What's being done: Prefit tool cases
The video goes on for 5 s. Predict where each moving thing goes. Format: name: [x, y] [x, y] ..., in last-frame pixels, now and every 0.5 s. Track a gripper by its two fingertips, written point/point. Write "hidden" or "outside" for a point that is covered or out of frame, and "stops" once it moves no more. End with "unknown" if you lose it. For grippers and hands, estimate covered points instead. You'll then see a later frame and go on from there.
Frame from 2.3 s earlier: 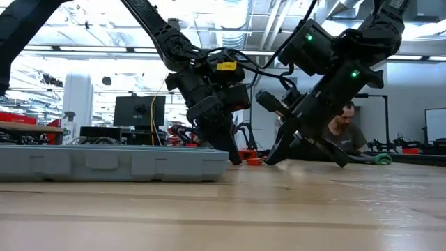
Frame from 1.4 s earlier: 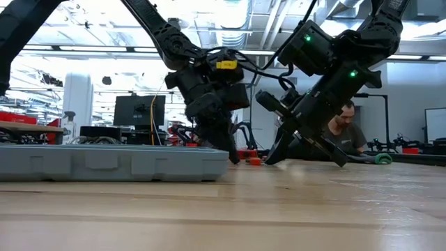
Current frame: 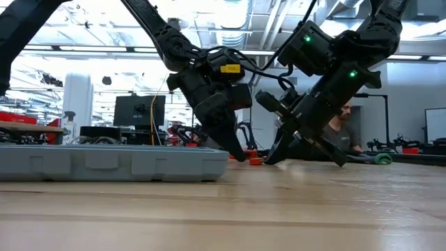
gray plastic tool case: [111, 163] [111, 163] [111, 163] [111, 163] [111, 163] [113, 164] [122, 165] [146, 163] [174, 161] [191, 158] [197, 152]
left gripper: [241, 161]/[246, 158] [203, 140]/[207, 137] [164, 118]/[169, 115] [100, 113]/[107, 109] [41, 139]/[51, 135] [28, 160]/[51, 156] [34, 165]/[54, 162] [74, 162]/[89, 160] [114, 159]/[125, 157] [131, 153]/[141, 151] [140, 142]/[148, 140]
right gripper: [268, 164]/[342, 166] [269, 139]/[343, 147] [271, 115]/[344, 128] [271, 98]/[339, 114] [273, 96]/[333, 110] [271, 98]/[330, 111] [270, 100]/[330, 112] [248, 111]/[311, 125] [217, 136]/[287, 145] [212, 149]/[287, 154] [219, 149]/[290, 153]

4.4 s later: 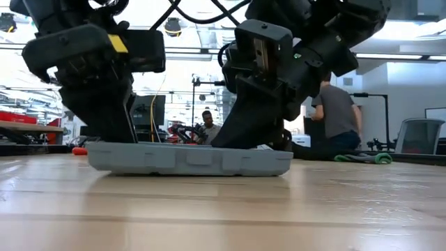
gray plastic tool case: [190, 159] [196, 153] [203, 155] [206, 157] [209, 157] [213, 158] [216, 158] [217, 158] [217, 158] [220, 155] [219, 159]
red bit holder strip: hidden hidden [178, 111] [148, 105] [115, 113] [94, 133] [73, 154] [64, 162] stops
left gripper: [130, 155]/[139, 153] [138, 145]/[146, 142] [164, 125]/[171, 121] [147, 108]/[154, 103] [118, 109]/[122, 104] [104, 120]/[102, 113] [90, 130]/[83, 122] [100, 122]/[73, 112] [127, 100]/[70, 89] [125, 125]/[82, 117] [117, 155]/[94, 149]
right gripper: [211, 149]/[286, 155] [218, 149]/[290, 153] [224, 153]/[294, 154] [227, 156]/[297, 155] [230, 154]/[299, 153] [235, 151]/[300, 151] [240, 148]/[302, 149] [268, 126]/[321, 123] [310, 92]/[352, 83] [330, 120]/[357, 115] [344, 160]/[357, 159]

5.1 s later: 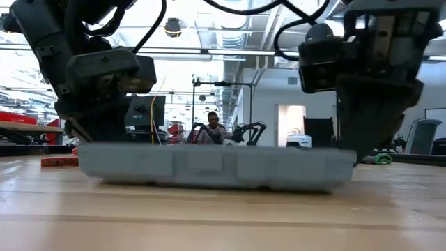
left gripper: [117, 155]/[94, 149] [111, 159]/[87, 152] [117, 58]/[54, 63] [112, 68]/[72, 70] [108, 78]/[89, 78] [103, 89]/[107, 85] [121, 84]/[103, 86] [139, 79]/[100, 87] [127, 93]/[85, 93] [102, 111]/[70, 101] [94, 118]/[74, 109]
right gripper: [347, 166]/[357, 163] [329, 166]/[343, 160] [343, 74]/[380, 77] [326, 84]/[368, 82] [309, 94]/[356, 88] [293, 104]/[344, 93] [291, 61]/[336, 70] [290, 17]/[329, 46] [295, 35]/[341, 55] [293, 79]/[350, 81] [282, 88]/[340, 86]

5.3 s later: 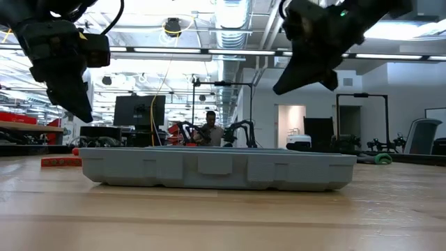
red bit holder strip: [64, 162] [64, 162] [64, 162] [64, 162] [68, 162] [68, 161] [82, 130] [129, 105] [153, 102] [145, 128] [144, 135]
left gripper: [89, 122]/[77, 114] [78, 137]/[73, 130] [67, 152]/[70, 145] [56, 167]/[67, 161] [59, 167]/[69, 162] [60, 166]/[70, 162] [71, 134]/[82, 128] [118, 110]/[131, 104] [139, 107]/[157, 103] [125, 132]/[150, 129] [126, 137]/[148, 136]
right gripper: [275, 93]/[333, 90] [273, 86]/[331, 86] [270, 80]/[328, 83] [268, 73]/[325, 79] [268, 74]/[326, 79] [271, 77]/[328, 79] [274, 81]/[330, 81] [282, 90]/[336, 84] [299, 111]/[338, 104] [325, 144]/[336, 143] [332, 152]/[341, 150]

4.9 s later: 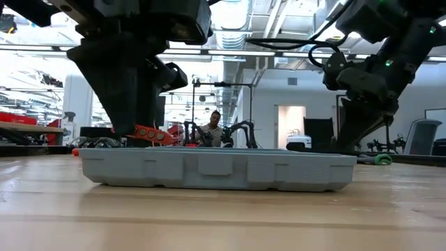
left gripper: [125, 135]/[148, 134] [129, 146]/[151, 144] [128, 152]/[150, 149] [126, 157]/[149, 155] [120, 162]/[145, 159] [126, 158]/[150, 156] [150, 126]/[163, 124] [156, 89]/[150, 85] [103, 97]/[55, 91] [90, 95]/[41, 89] [96, 89]/[45, 87]
right gripper: [333, 151]/[341, 150] [329, 153]/[338, 151] [325, 152]/[334, 151] [320, 152]/[330, 150] [315, 152]/[325, 150] [311, 152]/[321, 150] [299, 122]/[332, 131] [270, 79]/[337, 103] [200, 72]/[283, 100] [124, 95]/[231, 118] [125, 115]/[228, 129]

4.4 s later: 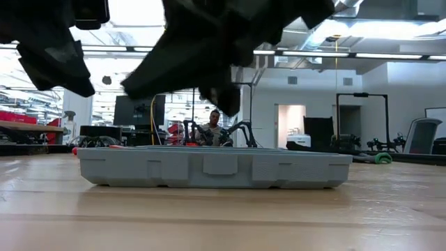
gray plastic tool case: [215, 168] [213, 168] [211, 167] [209, 167] [208, 166] [204, 162] [200, 158] [194, 156] [195, 164] [205, 162] [213, 161]
left gripper: [89, 96]/[40, 90] [95, 90]/[45, 88] [100, 84]/[49, 85] [106, 77]/[53, 83] [117, 122]/[125, 117] [132, 122]/[139, 117] [133, 126]/[141, 122] [116, 139]/[125, 136] [113, 151]/[124, 148] [123, 143]/[132, 139] [134, 123]/[140, 119]
right gripper: [124, 91]/[232, 116] [124, 111]/[229, 126] [125, 132]/[225, 137] [125, 152]/[222, 148] [125, 152]/[221, 148] [127, 149]/[222, 147] [126, 145]/[221, 145] [124, 141]/[218, 143] [124, 145]/[216, 148] [138, 149]/[222, 147] [156, 150]/[231, 143]

